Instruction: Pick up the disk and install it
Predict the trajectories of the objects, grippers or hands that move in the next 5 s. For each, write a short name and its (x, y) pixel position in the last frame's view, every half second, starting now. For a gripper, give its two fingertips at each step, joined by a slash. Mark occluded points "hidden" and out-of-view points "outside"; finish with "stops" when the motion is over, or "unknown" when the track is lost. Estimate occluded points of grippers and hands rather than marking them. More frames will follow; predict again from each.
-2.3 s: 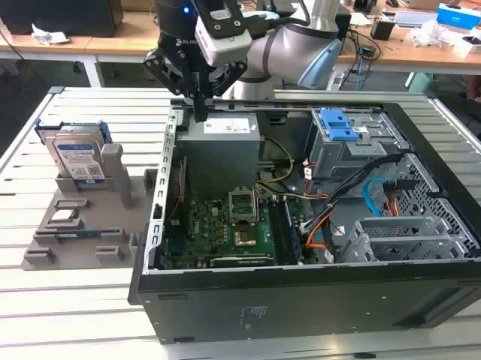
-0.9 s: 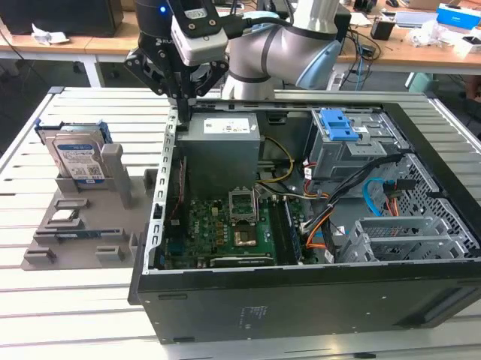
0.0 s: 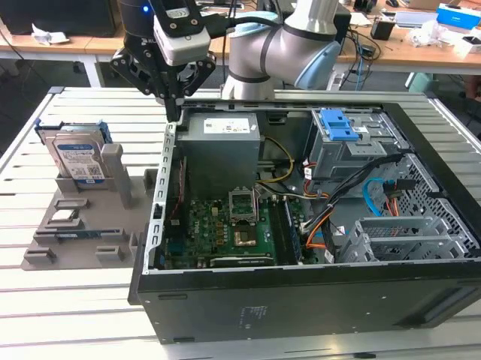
gripper: (177, 119)/(176, 119) (169, 119)/(169, 119) (164, 119)/(164, 119) (158, 119)/(157, 119) (154, 119)/(154, 119) (152, 119)/(152, 119) (150, 119)/(150, 119) (148, 119)/(147, 119) (144, 119)/(144, 119) (142, 119)/(141, 119) (138, 119)/(138, 119)

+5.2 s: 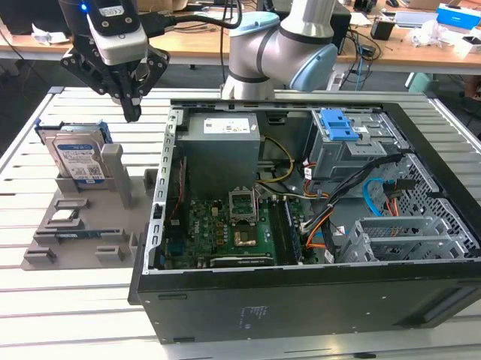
gripper: (137, 119)/(137, 119) (134, 119)/(133, 119) (130, 119)/(129, 119) (126, 119)/(126, 119) (122, 119)/(122, 119) (119, 119)/(118, 119) (114, 119)/(114, 119) (110, 119)/(110, 119) (105, 119)/(105, 119) (98, 119)/(98, 119) (95, 119)/(95, 119)

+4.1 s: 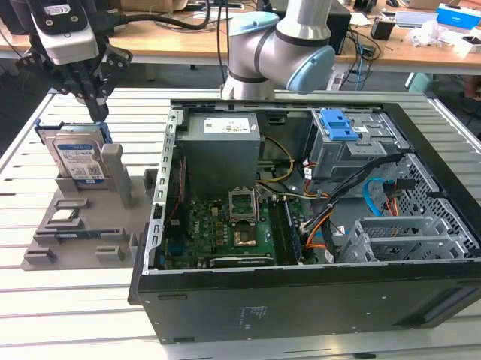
gripper: (104, 119)/(104, 119) (98, 119)/(97, 119) (94, 119)/(94, 119) (90, 119)/(89, 119) (85, 119)/(84, 119) (80, 119)/(80, 119) (77, 119)/(76, 119) (73, 119)/(73, 119) (69, 119)/(69, 119) (64, 119)/(63, 119) (58, 119)/(58, 119)

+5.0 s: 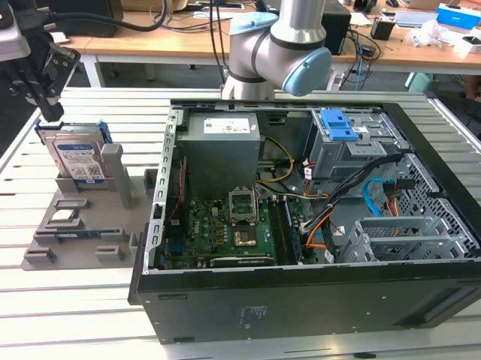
gripper: (58, 119)/(58, 119) (54, 119)/(54, 119) (50, 119)/(49, 119) (44, 119)/(43, 119) (37, 119)/(36, 119) (30, 119)/(29, 119) (26, 119)/(26, 119) (21, 119)/(21, 119) (20, 117)/(19, 117) (22, 114)/(21, 114) (22, 113)/(21, 113)

